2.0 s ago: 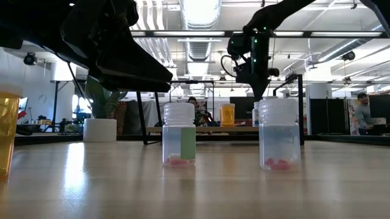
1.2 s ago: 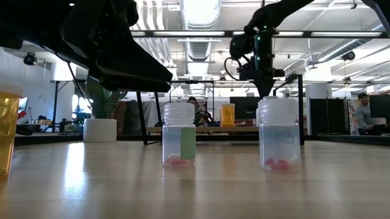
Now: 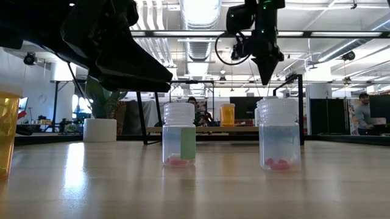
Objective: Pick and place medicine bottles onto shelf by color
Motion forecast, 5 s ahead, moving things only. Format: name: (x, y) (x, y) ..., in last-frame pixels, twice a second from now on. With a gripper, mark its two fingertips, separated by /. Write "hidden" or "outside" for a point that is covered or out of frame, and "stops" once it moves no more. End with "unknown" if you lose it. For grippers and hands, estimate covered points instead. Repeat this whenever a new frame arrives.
robot's right gripper: (267, 85)/(267, 85) (272, 95)/(272, 95) (276, 98)/(276, 98) (274, 97)/(274, 97) (249, 79)/(249, 79) (231, 96)/(231, 96) (227, 100)/(227, 100) (230, 103)/(230, 103) (228, 102)/(228, 102) (229, 103)/(230, 103) (233, 102)/(233, 102)

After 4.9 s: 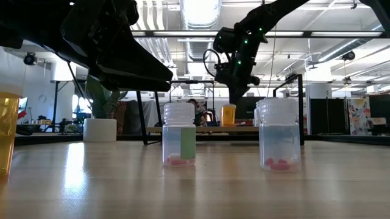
clear pill bottle with green label: (179, 135) (179, 135) (179, 135) (179, 135) (180, 135) (181, 132) (185, 121) (198, 90) (205, 100) (202, 115) (201, 117)
robot's left gripper: (169, 87)/(171, 77) (161, 79)/(159, 68) (117, 43)/(103, 22) (146, 80)/(127, 71) (190, 105)/(189, 104) (184, 112)/(185, 109) (187, 116)/(187, 115) (205, 61)/(210, 57) (201, 93)/(207, 92) (202, 104)/(207, 104) (198, 110)/(204, 110)
robot's right gripper: (233, 103)/(233, 103) (224, 87)/(224, 87) (249, 82)/(249, 82) (335, 108)/(332, 110) (330, 91)/(322, 101) (327, 91)/(320, 99) (326, 91)/(320, 99) (324, 90)/(318, 98) (317, 87)/(314, 93) stops

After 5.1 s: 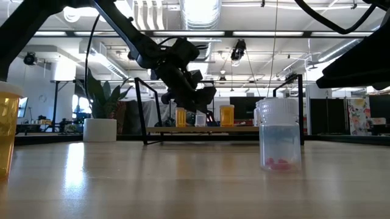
clear bottle with red pills: (280, 134) (280, 134) (280, 134) (280, 134) (280, 134) (280, 134) (281, 135) (282, 135) (282, 136) (270, 124) (238, 96)
robot's left gripper: (198, 110)/(205, 110) (197, 109)/(206, 109) (196, 80)/(207, 79) (204, 51)/(205, 48) (251, 107)/(258, 100) (271, 111)/(281, 105) (274, 109)/(281, 105) (274, 111)/(281, 106) (277, 106)/(287, 100) (280, 116)/(290, 112) (259, 86)/(264, 83)
robot's right gripper: (318, 87)/(314, 93) (318, 87)/(314, 93) (318, 87)/(314, 93) (340, 96)/(329, 103) (387, 93)/(369, 103) stops

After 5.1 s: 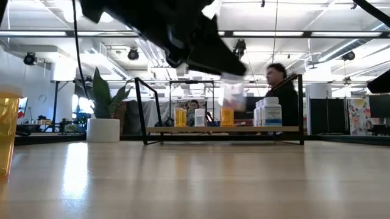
clear bottle with red pills: (232, 90) (208, 96) (201, 115) stops
robot's left gripper: (238, 76)/(243, 74) (209, 86)/(215, 86) (201, 105)/(207, 105) (200, 105)/(206, 106) (198, 106)/(207, 107) (198, 101)/(208, 101) (176, 62)/(181, 62) (42, 41)/(19, 23) outside outside (22, 129)/outside
robot's right gripper: (384, 91)/(367, 101) (375, 85)/(360, 94) (374, 85)/(359, 94) (374, 85)/(359, 94) (374, 85)/(359, 94) (374, 85)/(359, 94) (374, 84)/(359, 93) (361, 76)/(350, 84) (351, 72)/(343, 80) (346, 70)/(340, 78) (347, 70)/(340, 78)

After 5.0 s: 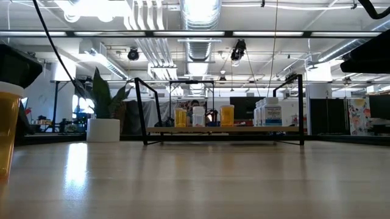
amber pill bottle with white cap: (0, 131) (86, 113) (222, 88) (238, 103) (232, 111) (233, 114) stops
robot's left gripper: (22, 129)/outside (46, 113)/(9, 110) (226, 85)/(230, 80) (238, 97)/(246, 96) (230, 106)/(238, 105) (231, 109)/(240, 109) (226, 109)/(238, 110) (211, 81)/(222, 81) (124, 58)/(115, 51) outside outside

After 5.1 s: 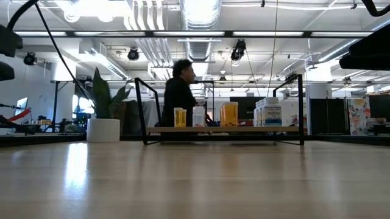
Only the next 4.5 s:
clear pill bottle with white cap: hidden hidden (103, 90) (201, 94) (198, 109) (199, 113) stops
robot's left gripper: outside outside (128, 80)/(124, 74) (204, 93)/(207, 91) (194, 104)/(199, 104) (193, 109)/(198, 109) (195, 109)/(202, 109) (192, 106)/(200, 105) (171, 80)/(176, 78) (160, 28)/(153, 6)
robot's right gripper: (345, 66)/(339, 74) (345, 65)/(339, 74) (337, 64)/(333, 71) (338, 63)/(333, 71) (338, 63)/(333, 71) (338, 63)/(333, 71) (338, 63)/(333, 71) (338, 64)/(333, 71) (347, 74)/(338, 82) (340, 124)/(334, 128)

